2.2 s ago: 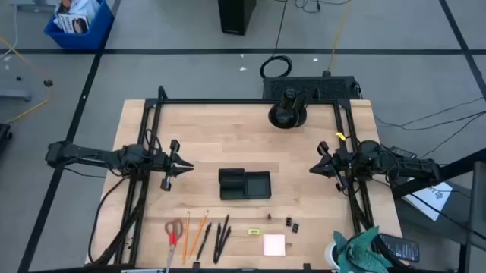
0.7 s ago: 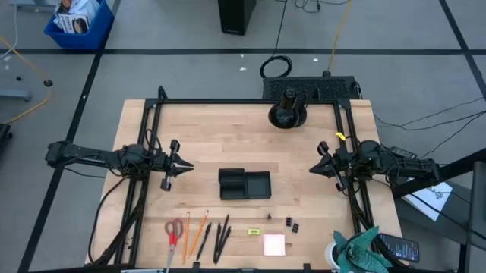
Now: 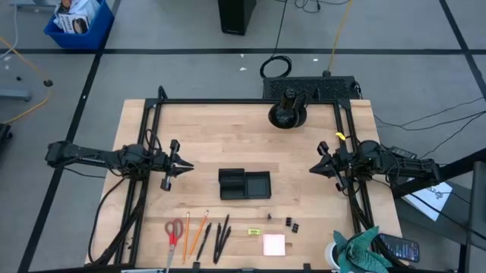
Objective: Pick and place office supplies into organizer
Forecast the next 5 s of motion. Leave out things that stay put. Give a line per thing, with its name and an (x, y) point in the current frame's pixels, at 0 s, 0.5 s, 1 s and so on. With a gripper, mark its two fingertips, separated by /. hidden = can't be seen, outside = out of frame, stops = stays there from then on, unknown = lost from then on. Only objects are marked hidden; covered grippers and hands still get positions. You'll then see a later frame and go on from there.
robot's left gripper: (195, 167)/(194, 169) (195, 167)/(194, 169) (195, 167)/(194, 169) (194, 167)/(194, 169) (195, 168)/(194, 170) (193, 160)/(193, 162) (194, 152)/(194, 155) stops
robot's right gripper: (309, 171)/(309, 171) (309, 171)/(309, 171) (309, 171)/(309, 171) (309, 171)/(309, 171) (310, 169)/(310, 169) (309, 164)/(309, 164) (305, 170)/(303, 163) (284, 197)/(281, 185) (288, 215)/(287, 204) (280, 219)/(280, 209) (275, 224)/(277, 215)

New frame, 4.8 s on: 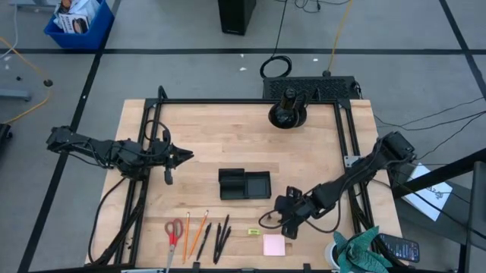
small black binder clip: (269, 218) (269, 218) (269, 218) (269, 217) (270, 217) hidden hidden hidden hidden hidden (237, 191)
robot's right gripper: (278, 222)/(279, 213) (274, 224)/(276, 215) (271, 222)/(274, 213) (273, 217)/(275, 213) (273, 216)/(273, 216) (269, 208)/(269, 208) (248, 195)/(248, 195) (239, 192)/(239, 192) (239, 187)/(239, 187) (239, 188)/(239, 186) (258, 199)/(255, 192)

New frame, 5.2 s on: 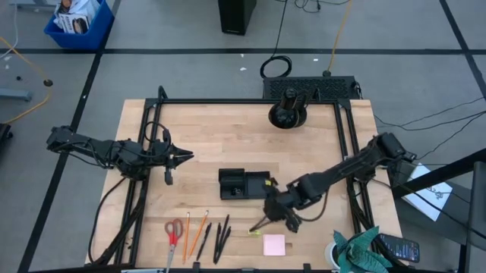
robot's right gripper: (273, 212)/(268, 204) (282, 223)/(278, 214) (290, 224)/(287, 215) (290, 217)/(288, 208) (287, 206)/(285, 197) (292, 210)/(287, 202) (291, 207)/(286, 202) (292, 205)/(288, 200) (290, 207)/(288, 205) (288, 205)/(288, 205) (255, 206)/(255, 206)

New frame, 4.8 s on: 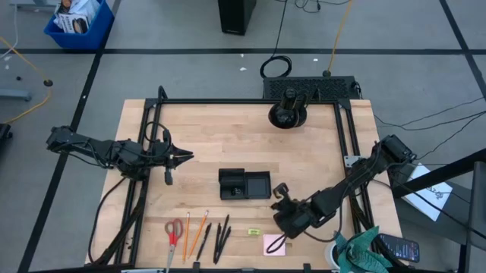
black binder clip: (273, 207) (241, 201) (234, 193) (234, 191) stops
robot's right gripper: (273, 206)/(273, 206) (242, 199)/(242, 199) (236, 188)/(236, 188) (237, 186)/(237, 186) (239, 185)/(238, 184) (244, 191)/(243, 185) (279, 216)/(275, 211) (291, 223)/(287, 218) (291, 232)/(287, 228) (295, 230)/(290, 225) (296, 231)/(291, 227)

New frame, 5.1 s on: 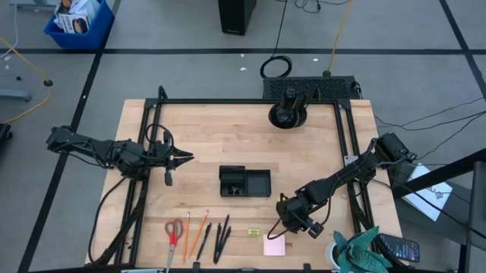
black binder clip: hidden hidden (276, 198) (244, 189) (237, 187) stops
robot's right gripper: (295, 231)/(291, 227) (294, 230)/(294, 230) (281, 225)/(281, 225) (246, 196)/(246, 196) (239, 184)/(239, 184) (241, 185)/(241, 185) (242, 190)/(242, 185) (261, 202)/(261, 201) (266, 194)/(266, 194) (262, 219)/(262, 216) (254, 236)/(254, 227)

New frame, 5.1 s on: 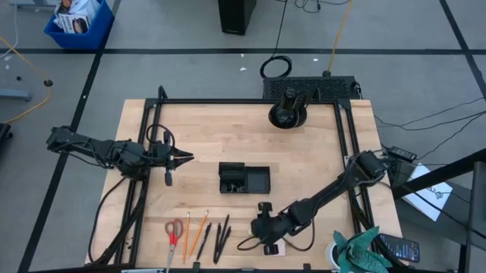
yellow-green eraser: (254, 231) (254, 231) hidden hidden hidden hidden hidden hidden hidden hidden (251, 211)
robot's right gripper: (254, 236)/(253, 227) (257, 234)/(257, 225) (257, 231)/(257, 228) (245, 210)/(245, 209) (244, 208)/(244, 206) (247, 213)/(249, 204) (253, 208)/(255, 203) (255, 209)/(255, 208) (249, 212)/(249, 210) (246, 209)/(246, 208) (249, 213)/(251, 205)

